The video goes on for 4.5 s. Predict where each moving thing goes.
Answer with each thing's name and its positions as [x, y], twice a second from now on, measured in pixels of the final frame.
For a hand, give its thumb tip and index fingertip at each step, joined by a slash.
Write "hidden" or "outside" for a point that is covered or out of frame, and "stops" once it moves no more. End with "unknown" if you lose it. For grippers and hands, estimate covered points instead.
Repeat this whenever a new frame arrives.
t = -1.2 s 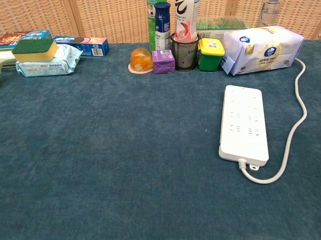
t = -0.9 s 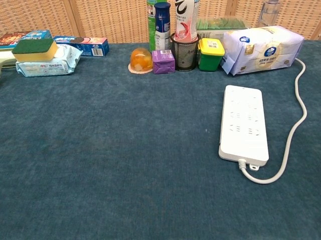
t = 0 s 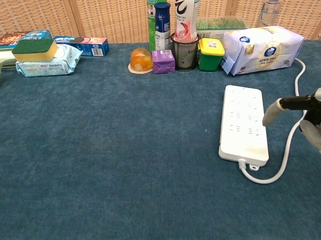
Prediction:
robot hand: [302, 123]/[265, 124] [281, 129]/[250, 130] [265, 132]/[239, 133] [260, 134]/[236, 135] [265, 137]/[241, 139] [267, 139]/[244, 141] [266, 140]/[243, 142] [274, 114]/[248, 117] [302, 61]/[284, 61] outside

